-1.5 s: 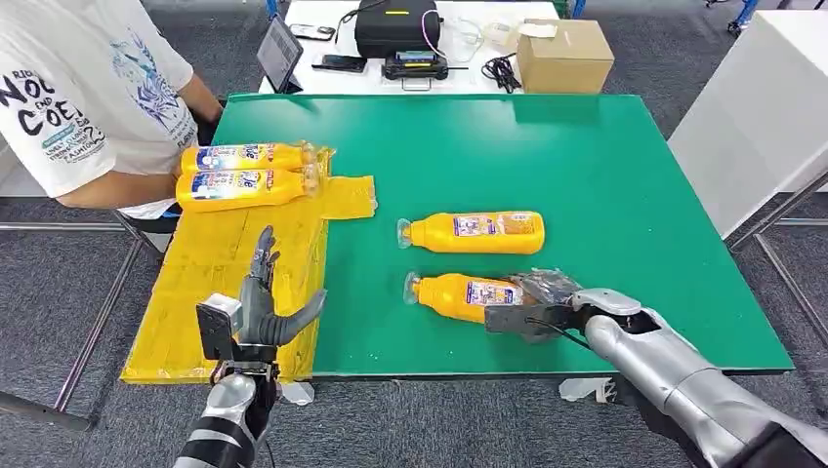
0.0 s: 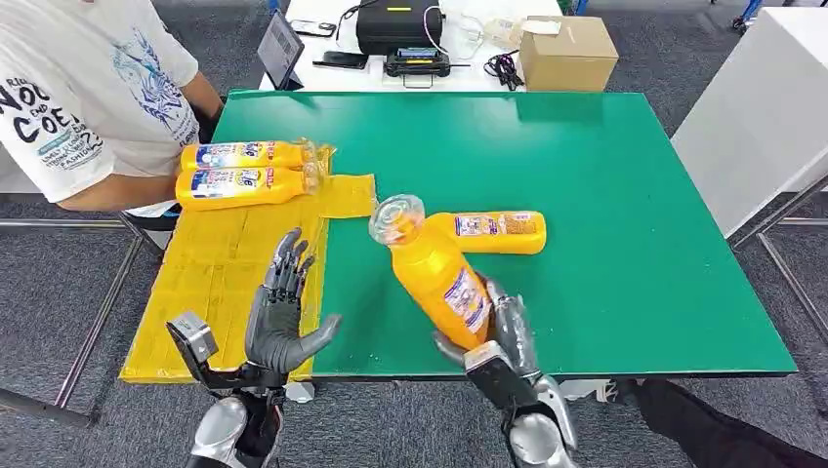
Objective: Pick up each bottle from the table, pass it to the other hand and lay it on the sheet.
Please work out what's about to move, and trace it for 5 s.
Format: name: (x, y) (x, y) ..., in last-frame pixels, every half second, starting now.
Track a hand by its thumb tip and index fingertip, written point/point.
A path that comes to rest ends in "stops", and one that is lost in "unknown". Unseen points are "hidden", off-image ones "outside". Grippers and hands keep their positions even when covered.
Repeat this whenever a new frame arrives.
orange detergent bottle: (437, 278) (407, 293) (376, 307) (345, 322) (338, 330) (334, 332) (305, 310) (265, 273) (232, 246) (226, 259) (221, 272)
left robot hand: (338, 317)/(298, 230) (345, 323)/(307, 234) (352, 329)/(317, 238) (360, 335)/(326, 242) (360, 337)/(347, 266) (353, 340)/(339, 278) (322, 301)/(295, 248) (289, 269)/(258, 217) (262, 247)/(230, 197) (257, 267)/(244, 216) (252, 287)/(257, 235)
right robot hand: (437, 336)/(484, 278) (413, 354)/(452, 292) (389, 371)/(419, 306) (365, 389)/(387, 319) (369, 392)/(384, 328) (362, 393)/(379, 330) (351, 349)/(384, 261) (416, 325)/(447, 229) (461, 308)/(491, 204) (422, 316)/(460, 210) (383, 324)/(429, 215)

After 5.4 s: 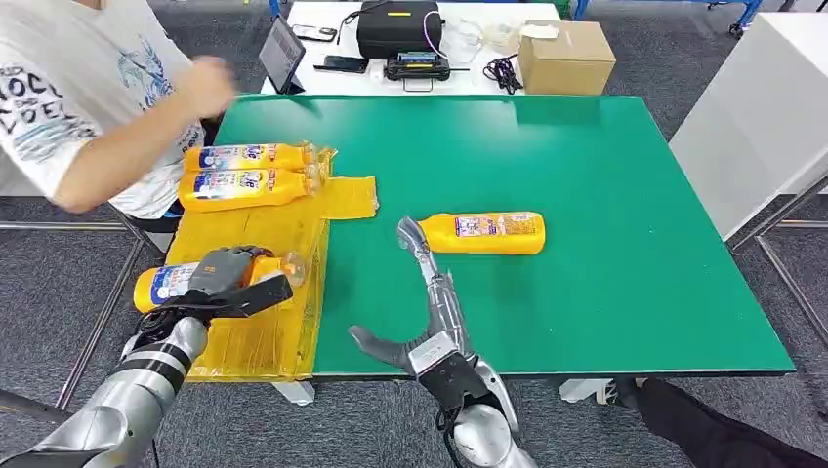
orange detergent bottle: (475, 233) (473, 274) (471, 315) stops
left robot hand: (248, 303)/(268, 251) (268, 306)/(271, 248) (287, 310)/(274, 246) (291, 294)/(265, 229) (253, 252)/(182, 191) (239, 249)/(148, 189) (259, 282)/(180, 221) (286, 295)/(217, 229) (313, 308)/(254, 238) (318, 310)/(261, 240) (318, 310)/(261, 241)
right robot hand: (352, 331)/(405, 220) (345, 332)/(393, 223) (339, 332)/(382, 226) (338, 339)/(378, 235) (365, 341)/(391, 248) (410, 339)/(428, 262) (455, 336)/(474, 277) (455, 338)/(475, 279) (455, 340)/(476, 281) (460, 340)/(477, 285) (465, 339)/(477, 290)
person's hand: (224, 69)/(235, 85) (315, 182)/(322, 203) (406, 295)/(409, 321) (304, 105)/(318, 119) (150, 16)/(169, 16) (71, 7)/(87, 1) (65, 5)/(78, 0) outside outside outside outside

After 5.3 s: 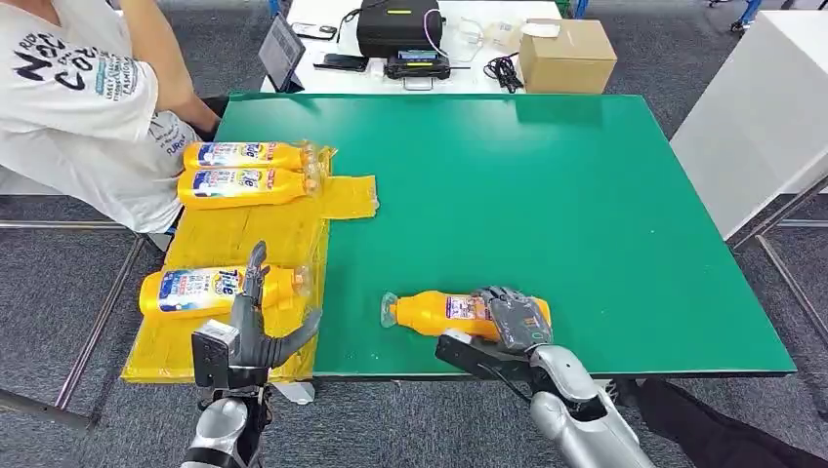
orange detergent bottle: (221, 288) (221, 288) (221, 288) (226, 265) (233, 230) stops
orange detergent bottle: (470, 315) (470, 292) (479, 247) (491, 243) (469, 259) (420, 285) (370, 310) (337, 321) (330, 313) (297, 299) (257, 283)
left robot hand: (318, 310)/(261, 242) (318, 311)/(261, 243) (320, 313)/(266, 246) (330, 316)/(289, 249) (339, 321)/(308, 252) (347, 326)/(320, 254) (355, 331)/(333, 257) (357, 329)/(338, 261) (351, 318)/(332, 266) (321, 310)/(306, 259) (286, 302)/(275, 249)
right robot hand: (468, 339)/(477, 292) (476, 320)/(490, 271) (492, 286)/(523, 233) (500, 283)/(537, 232) (477, 298)/(511, 247) (430, 323)/(459, 269) (384, 348)/(406, 292) (352, 367)/(375, 302) (341, 375)/(376, 294) (377, 361)/(410, 264) (425, 341)/(452, 230)

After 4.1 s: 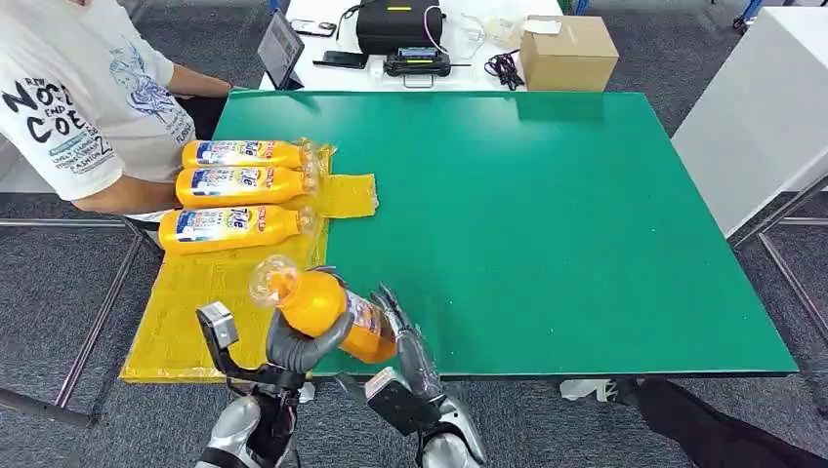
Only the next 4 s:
orange detergent bottle: (329, 312) (289, 296) (249, 280) (219, 273) (226, 293) (230, 288) (235, 293) (246, 300) (248, 301)
left robot hand: (349, 315)/(331, 268) (314, 308)/(300, 257) (279, 301)/(268, 247) (251, 301)/(247, 245) (253, 323)/(260, 269) (256, 315)/(263, 260) (266, 319)/(270, 250) (275, 321)/(269, 251) (288, 325)/(274, 254)
right robot hand: (339, 376)/(376, 292) (387, 357)/(419, 258) (435, 337)/(461, 223) (474, 323)/(495, 196) (473, 327)/(492, 203) (462, 324)/(471, 209) (449, 324)/(453, 219) (439, 316)/(442, 220) (408, 316)/(441, 223)
person's hand: outside outside outside outside outside outside (200, 140)/(212, 138) (242, 75)/(262, 78) (265, 71)/(287, 75)

